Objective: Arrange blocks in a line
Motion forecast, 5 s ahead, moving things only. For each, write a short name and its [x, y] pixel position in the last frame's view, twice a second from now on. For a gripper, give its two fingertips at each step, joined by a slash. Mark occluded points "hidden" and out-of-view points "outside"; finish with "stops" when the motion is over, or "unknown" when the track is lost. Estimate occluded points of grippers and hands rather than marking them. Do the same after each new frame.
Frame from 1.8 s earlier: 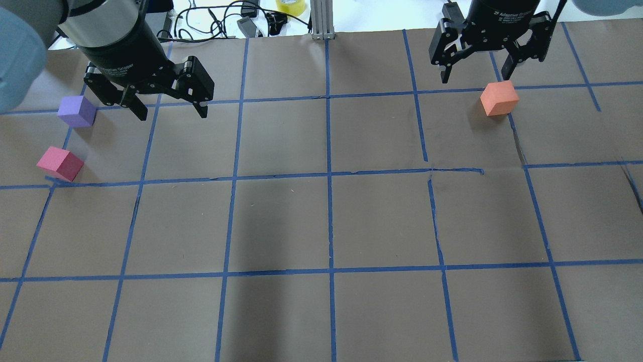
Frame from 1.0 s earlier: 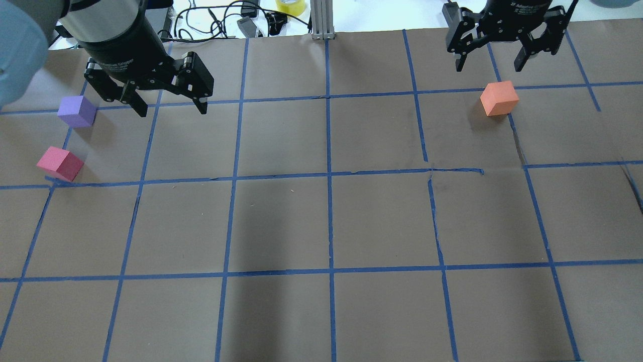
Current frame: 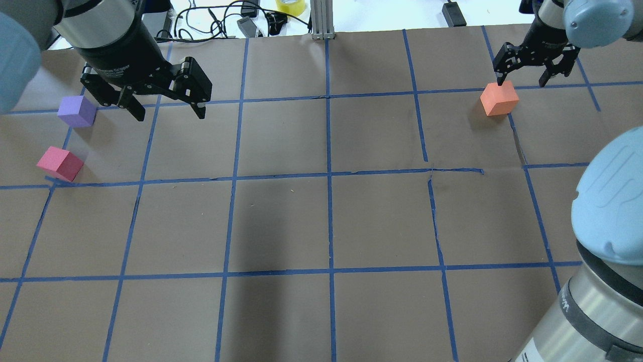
orange block: [499, 99] [499, 99] [499, 99] [496, 96] [468, 91] [411, 89] [354, 101] [321, 122] [309, 131] [304, 134] [302, 136]
robot's right gripper: [502, 82]/[541, 83] [494, 93]/[529, 93] [490, 99]/[521, 99] [491, 102]/[513, 101] [469, 87]/[490, 85] [407, 84]/[429, 84] [343, 102]/[364, 103] [308, 126]/[329, 127] [298, 135]/[319, 137] [295, 140]/[315, 141] [297, 118]/[331, 120]

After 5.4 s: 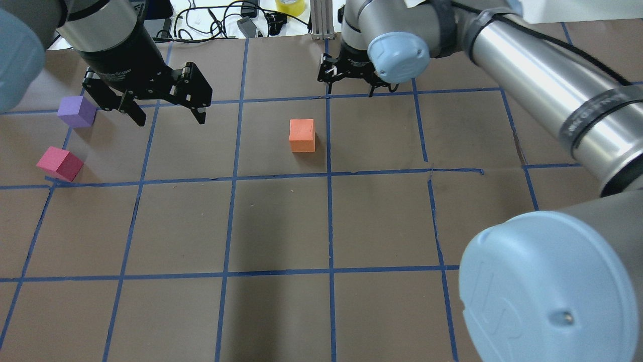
orange block: [302, 136] [302, 136] [302, 136] [302, 136] [302, 136] [302, 136] [302, 134] [294, 126] [239, 110] [183, 109] [131, 114]
robot's left gripper: [149, 122]/[203, 118] [183, 106]/[228, 103] [221, 101]/[258, 99] [263, 101]/[298, 97] [281, 120]/[314, 115] [290, 131]/[322, 126] [293, 134]/[319, 131] [290, 124]/[308, 123] [231, 108]/[248, 104] [185, 102]/[202, 99] [109, 120]/[126, 118]
robot's right gripper: [336, 89]/[374, 93] [437, 61]/[481, 66] [463, 59]/[512, 62] [452, 74]/[505, 71] [454, 83]/[508, 78] [454, 82]/[508, 78] [449, 75]/[502, 74] stops

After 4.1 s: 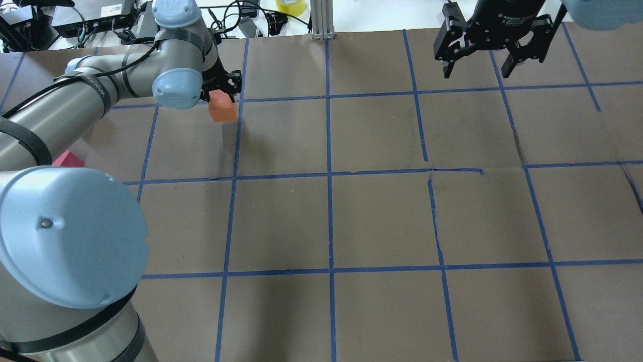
orange block: [222, 106] [170, 110] [117, 115] [65, 120] [64, 123] [65, 126] [62, 131] [66, 138] stops
robot's left gripper: [218, 106]/[235, 102] [165, 105]/[182, 103] [92, 122]/[110, 121] [62, 121]/[81, 119] [63, 124]/[81, 122] [65, 126]/[83, 126] [61, 133]/[79, 132] [65, 138]/[82, 137] [67, 140]/[84, 140] [62, 141]/[85, 139] [38, 127]/[73, 125]

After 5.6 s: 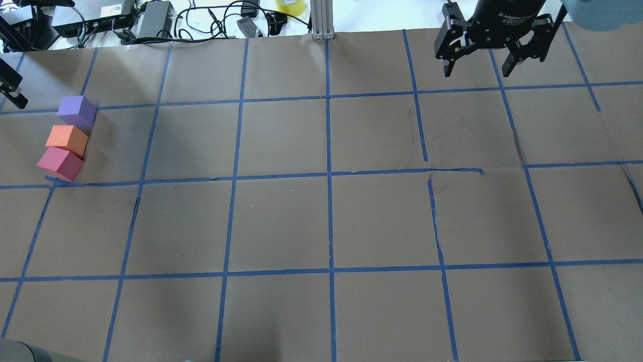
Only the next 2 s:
robot's left gripper: outside/[30, 110] [25, 109]/[80, 103] [134, 98]/[187, 90] [160, 105]/[212, 98] [170, 109]/[221, 100]

